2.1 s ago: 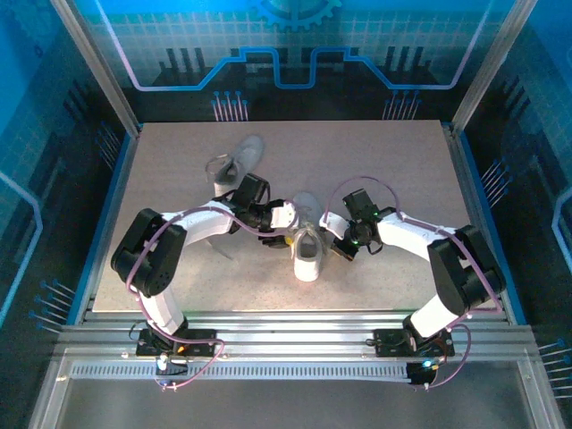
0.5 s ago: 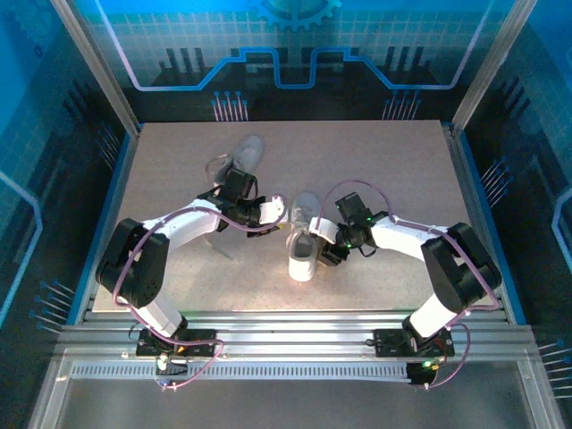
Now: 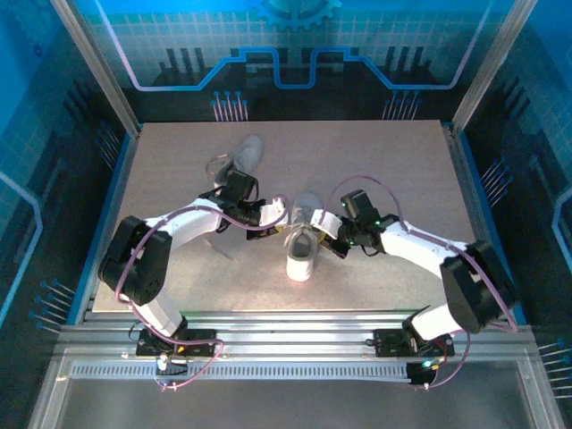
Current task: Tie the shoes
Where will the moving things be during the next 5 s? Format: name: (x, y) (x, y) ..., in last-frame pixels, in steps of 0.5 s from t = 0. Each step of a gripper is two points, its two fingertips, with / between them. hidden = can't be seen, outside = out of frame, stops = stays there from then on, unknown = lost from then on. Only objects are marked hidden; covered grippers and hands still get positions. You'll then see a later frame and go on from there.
grey lace-up sneaker: (304, 236) (304, 236) (304, 236) (304, 236) (304, 236) (304, 236) (304, 236) (309, 231) (322, 218) (337, 200) (340, 196)
robot's left gripper: (281, 229)/(281, 229) (275, 227)/(275, 227) (268, 224)/(268, 224) (258, 229)/(258, 229) (255, 232)/(256, 232) (244, 204)/(252, 220) (249, 213)/(259, 224) (248, 215)/(260, 222) (241, 194)/(255, 201) (225, 161)/(242, 165) (209, 175)/(223, 176)
robot's right gripper: (322, 240)/(322, 240) (334, 239)/(334, 239) (344, 240)/(344, 240) (341, 234)/(341, 234) (343, 237)/(343, 237) (344, 222)/(359, 211) (324, 238)/(340, 230) (308, 243)/(317, 237) (334, 217)/(335, 217) (351, 197)/(354, 196) (344, 188)/(360, 181)

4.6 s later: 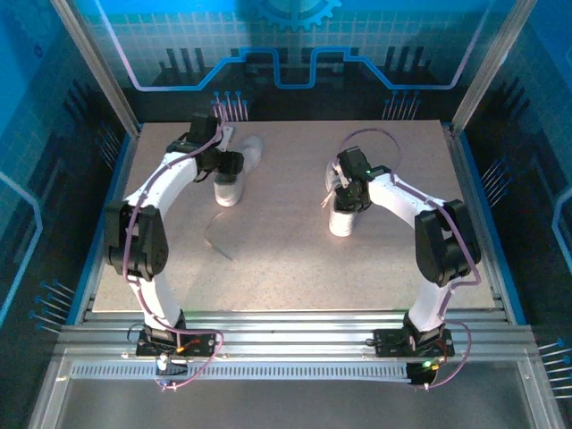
grey lace-up sneaker: (237, 170) (241, 173) (244, 176) (245, 178) (246, 181) (257, 210) (265, 231) stops
robot's left gripper: (220, 160)/(238, 164) (212, 177)/(225, 178) (221, 181)/(223, 181) (220, 186)/(222, 186) (222, 189)/(224, 189) (235, 218)/(238, 217) (243, 244)/(260, 240) (213, 210)/(228, 203) (229, 192)/(242, 187) (234, 188)/(234, 188) (258, 158)/(258, 158)
robot's right gripper: (348, 198)/(356, 194) (345, 183)/(362, 176) (263, 217)/(277, 204) (216, 261)/(227, 245) (234, 256)/(234, 256) (297, 238)/(297, 238) (347, 227)/(347, 227) (344, 228)/(344, 228) (325, 207)/(325, 207) (324, 205)/(324, 205) (341, 200)/(341, 200)

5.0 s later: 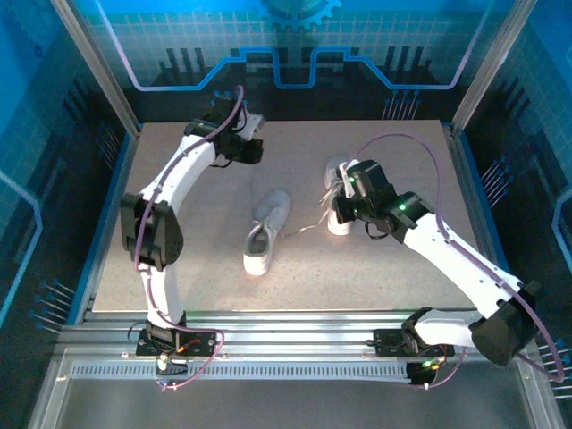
robot's left gripper: (259, 157)/(260, 157) (298, 205)/(299, 206) (281, 185)/(294, 194) (233, 205)/(247, 206) (238, 261)/(245, 259) (252, 262)/(262, 261) (230, 217)/(244, 216) (221, 215)/(235, 219) (221, 226)/(225, 227) (215, 223)/(216, 223) (217, 228)/(217, 228)
robot's right gripper: (341, 200)/(341, 200) (354, 210)/(354, 210) (340, 199)/(340, 199) (262, 161)/(262, 161) (240, 194)/(251, 184) (277, 192)/(289, 182) (277, 207)/(289, 196) (283, 219)/(295, 209) (278, 215)/(290, 204) (257, 216)/(269, 204) (246, 223)/(257, 210)

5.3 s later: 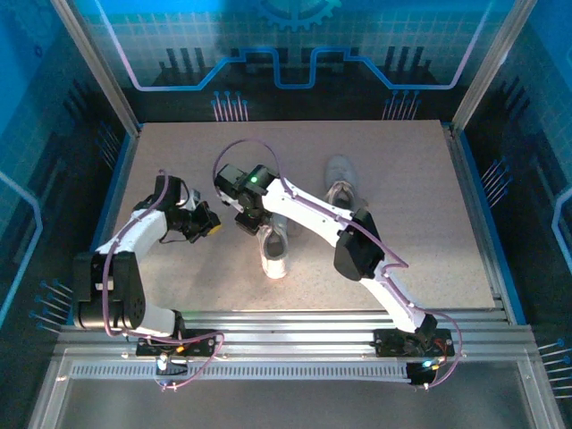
robot's left gripper: (220, 225)/(220, 225) (222, 227)/(222, 227) (239, 222)/(239, 222) (256, 213)/(256, 213) (257, 228)/(257, 228) (268, 219)/(268, 219) (270, 214)/(270, 214) (270, 218)/(270, 218) (271, 215)/(271, 215) stops
robot's right gripper: (253, 227)/(263, 214) (264, 228)/(268, 221) (266, 224)/(266, 224) (271, 222)/(271, 222) (273, 220)/(273, 220) (271, 222)/(271, 222) (262, 217)/(272, 212) (276, 212)/(285, 209) (277, 218)/(284, 216) (277, 222)/(284, 220) (279, 220)/(279, 220)

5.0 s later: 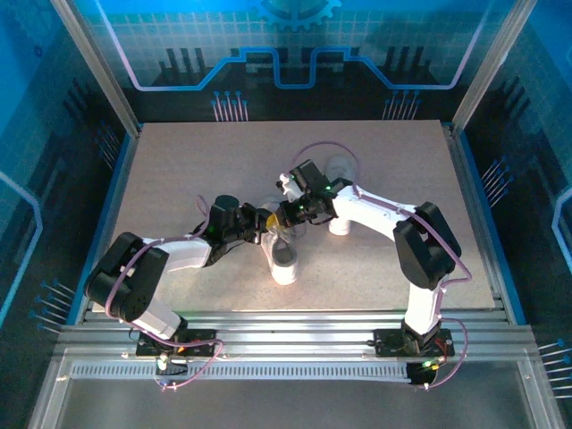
robot's left gripper: (274, 216)/(274, 216) (274, 219)/(275, 210) (245, 200)/(254, 193) (273, 203)/(283, 214) (293, 205)/(293, 205) (275, 196)/(275, 196) (255, 207)/(255, 207) (253, 209)/(254, 209) (236, 201)/(237, 201) (222, 196)/(222, 196) (199, 210)/(200, 210)
robot's right gripper: (279, 220)/(279, 220) (288, 212)/(288, 212) (294, 212)/(294, 212) (295, 207)/(295, 207) (290, 211)/(297, 208) (305, 218)/(319, 215) (299, 228)/(311, 226) (301, 233)/(312, 231) (309, 231)/(309, 231) (317, 197)/(317, 197) (346, 188)/(346, 188)

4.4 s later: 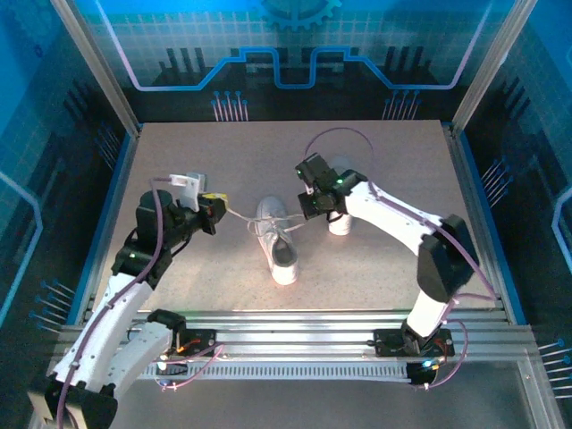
robot's left gripper: (225, 197)/(226, 197) (205, 206)/(206, 206) (170, 234)/(170, 234) (139, 249)/(139, 249) (135, 260)/(135, 259) (135, 253)/(140, 247) (196, 221)/(210, 222) (250, 236)/(259, 251) (261, 239)/(261, 240) (261, 239)/(261, 240) (260, 232)/(262, 241)
robot's right gripper: (313, 204)/(313, 204) (341, 188)/(341, 188) (377, 201)/(377, 201) (386, 205)/(386, 205) (396, 202)/(396, 202) (379, 206)/(383, 205) (346, 219)/(359, 213) (304, 271)/(313, 265) (287, 269)/(296, 260) (296, 244)/(306, 231) (288, 236)/(295, 220)

